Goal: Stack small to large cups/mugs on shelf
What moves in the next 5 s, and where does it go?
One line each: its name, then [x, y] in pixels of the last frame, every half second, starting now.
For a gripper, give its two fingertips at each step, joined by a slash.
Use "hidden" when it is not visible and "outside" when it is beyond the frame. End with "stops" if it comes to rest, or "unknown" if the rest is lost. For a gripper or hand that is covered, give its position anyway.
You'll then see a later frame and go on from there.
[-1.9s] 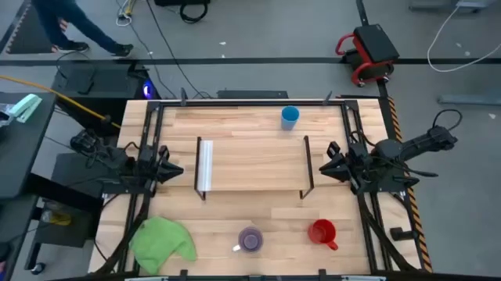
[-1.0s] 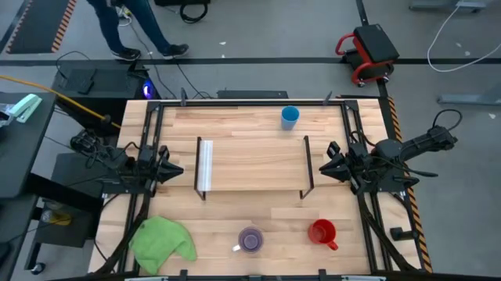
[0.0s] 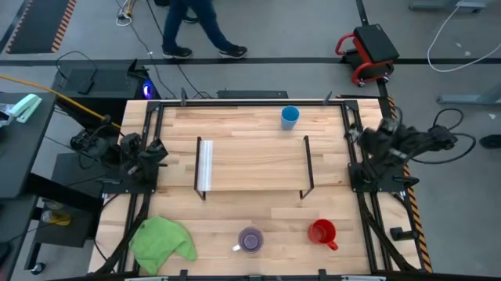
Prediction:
red mug: [323, 233] [323, 233] [323, 233] [323, 233] [323, 233] [322, 232] [322, 232] [321, 232] [317, 230] [309, 217] [301, 201]
robot's left gripper: [167, 153]/[166, 154] [166, 152]/[165, 152] [166, 152]/[165, 152] [167, 152]/[166, 153] [170, 155]/[169, 156] [172, 157]/[171, 158] [174, 159]/[172, 160] stops
robot's right gripper: [366, 132]/[362, 130] [337, 133]/[336, 133] [338, 182]/[340, 181] [350, 223]/[353, 222] [340, 225]/[343, 224] [332, 229]/[338, 227] [330, 235]/[336, 234] [329, 230]/[333, 229] [328, 227]/[328, 227] [323, 224]/[323, 223] [309, 190]/[309, 189]

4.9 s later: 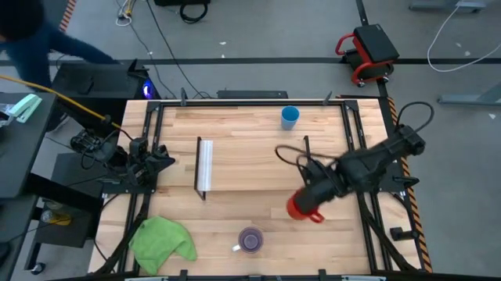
red mug: [303, 206] [295, 179] [287, 156] [286, 158] [285, 165] [286, 166] [288, 167] [290, 168] [288, 166] stops
robot's right gripper: [313, 197]/[313, 197] [299, 160]/[300, 159] [299, 149]/[299, 149] [298, 153]/[298, 153] [298, 160]/[298, 160] [299, 164]/[299, 164] [301, 166]/[302, 166] [299, 165]/[305, 165] [297, 165]/[303, 165] [292, 159]/[299, 159] [298, 149]/[303, 150]

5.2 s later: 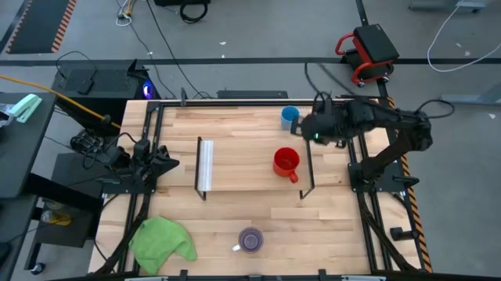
blue cup: [290, 118] [290, 118] [290, 118] [290, 118] [290, 118] [290, 118] [290, 118] [289, 118] [287, 116] [285, 112] [285, 100]
robot's left gripper: [179, 163]/[178, 163] [179, 163]/[178, 163] [178, 162]/[178, 163] [184, 167]/[183, 168] [184, 157]/[184, 159] [183, 154]/[184, 155] stops
robot's right gripper: [303, 133]/[307, 134] [311, 93]/[315, 94] [309, 106]/[313, 107] [297, 111]/[300, 112] [301, 111]/[307, 112] [297, 112]/[303, 113] [295, 114]/[301, 115] [292, 117]/[297, 118] [294, 118]/[298, 118] [294, 116]/[294, 116] [294, 99]/[294, 99]

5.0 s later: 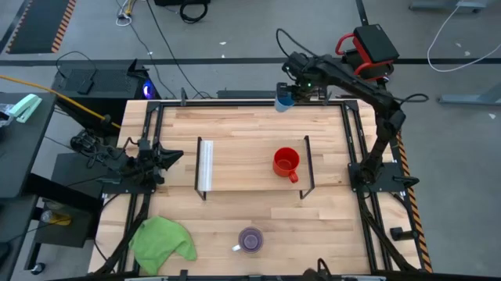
blue cup: [285, 100] [275, 102] [265, 124] [257, 141] [249, 159] [255, 152] [257, 157] [258, 159] [258, 160] stops
robot's right gripper: [294, 99]/[294, 99] [285, 100]/[286, 100] [274, 123]/[274, 123] [265, 145]/[265, 145] [258, 155]/[258, 155] [267, 144]/[267, 144] [264, 149]/[264, 149] [264, 152]/[264, 152] stops

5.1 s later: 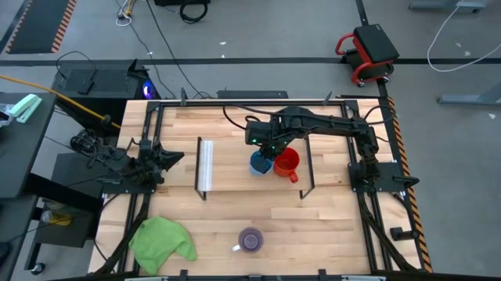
robot's left gripper: [184, 154]/[184, 154] [184, 154]/[184, 154] [184, 154]/[184, 154] [184, 154]/[184, 154] [183, 154]/[184, 155] [184, 155]/[184, 156] [184, 155]/[184, 156] [182, 154]/[182, 155] [180, 167]/[180, 168] [189, 183]/[188, 184] [212, 202]/[212, 203]
robot's right gripper: [266, 155]/[266, 155] [264, 155]/[266, 153] [261, 154]/[264, 151] [261, 150]/[265, 145] [274, 143]/[277, 140] [293, 154]/[294, 154] [296, 155]/[297, 155] [292, 151]/[293, 150] [299, 145]/[299, 145] [306, 156]/[306, 156] [323, 175]/[324, 175]

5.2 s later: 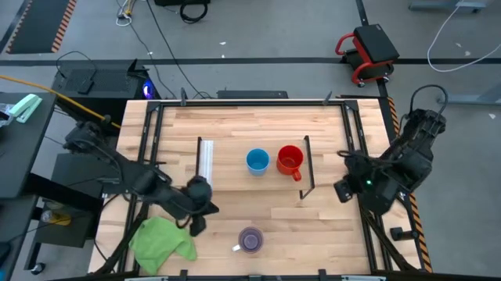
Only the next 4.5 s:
purple mug with white handle: [250, 240] [250, 240] [250, 240] [250, 240] [248, 239] [246, 239] [243, 238] [244, 238] [243, 238] [240, 238]
robot's left gripper: [219, 211]/[219, 212] [229, 231]/[229, 231] [239, 235]/[239, 236] [238, 234]/[238, 234] [236, 236]/[236, 236] [233, 236]/[234, 237] [234, 235]/[235, 236] [232, 232]/[232, 234] stops
robot's right gripper: [335, 185]/[336, 184] [351, 205]/[352, 204] [341, 221]/[342, 220] [296, 241]/[296, 241] [271, 243]/[271, 243] [263, 239]/[263, 239] [254, 227]/[254, 227] [263, 235]/[263, 235] [260, 240]/[260, 240] [253, 234]/[253, 234]

